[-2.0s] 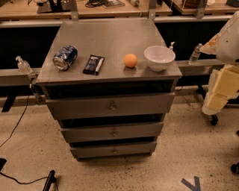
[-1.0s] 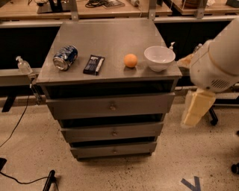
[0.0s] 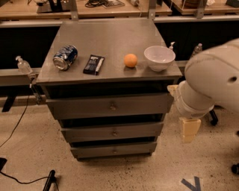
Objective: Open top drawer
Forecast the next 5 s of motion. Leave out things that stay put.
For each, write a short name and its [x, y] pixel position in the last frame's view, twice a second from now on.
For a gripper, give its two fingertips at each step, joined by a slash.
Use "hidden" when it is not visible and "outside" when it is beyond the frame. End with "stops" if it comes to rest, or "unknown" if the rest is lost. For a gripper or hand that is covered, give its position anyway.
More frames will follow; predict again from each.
robot gripper with yellow fingers: [167, 87]/[186, 142] [163, 89]/[184, 139] [162, 91]/[180, 141] [145, 96]/[161, 143] [131, 97]/[148, 141] [121, 94]/[141, 136] [110, 92]/[131, 131] [107, 92]/[125, 127] [109, 92]/[124, 124] [113, 92]/[126, 123] [117, 95]/[129, 124]

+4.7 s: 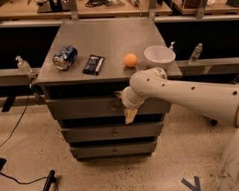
robot gripper with yellow fingers: [115, 93]/[127, 124] [118, 97]/[129, 125] [119, 98]/[130, 125] [119, 98]/[131, 126] [120, 97]/[136, 130] [121, 95]/[141, 134] [121, 93]/[144, 135] [118, 92]/[144, 135] [110, 94]/[137, 133] [106, 96]/[130, 131] [106, 96]/[126, 128]

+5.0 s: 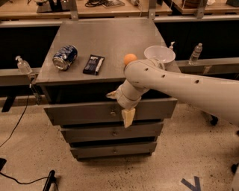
gray top drawer: [111, 107] [111, 110] [112, 112] stops
robot gripper with yellow fingers: [106, 96]/[126, 128] [111, 101]/[126, 125] [117, 107]/[126, 123] [121, 112]/[129, 125] [125, 116]/[138, 136] [130, 121]/[146, 146] [128, 117]/[146, 145] [123, 110]/[141, 140] [118, 107]/[133, 137] [115, 107]/[128, 134] [117, 111]/[124, 129]

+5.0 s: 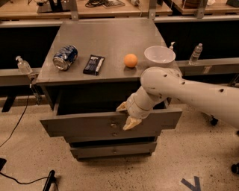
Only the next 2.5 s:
gray top drawer: [112, 114] [112, 118] [112, 120] stops
robot gripper with yellow fingers: [117, 111]/[124, 129] [123, 119]/[129, 134] [128, 121]/[137, 139] [133, 120]/[145, 143] [140, 113]/[153, 140] [138, 103]/[163, 148]

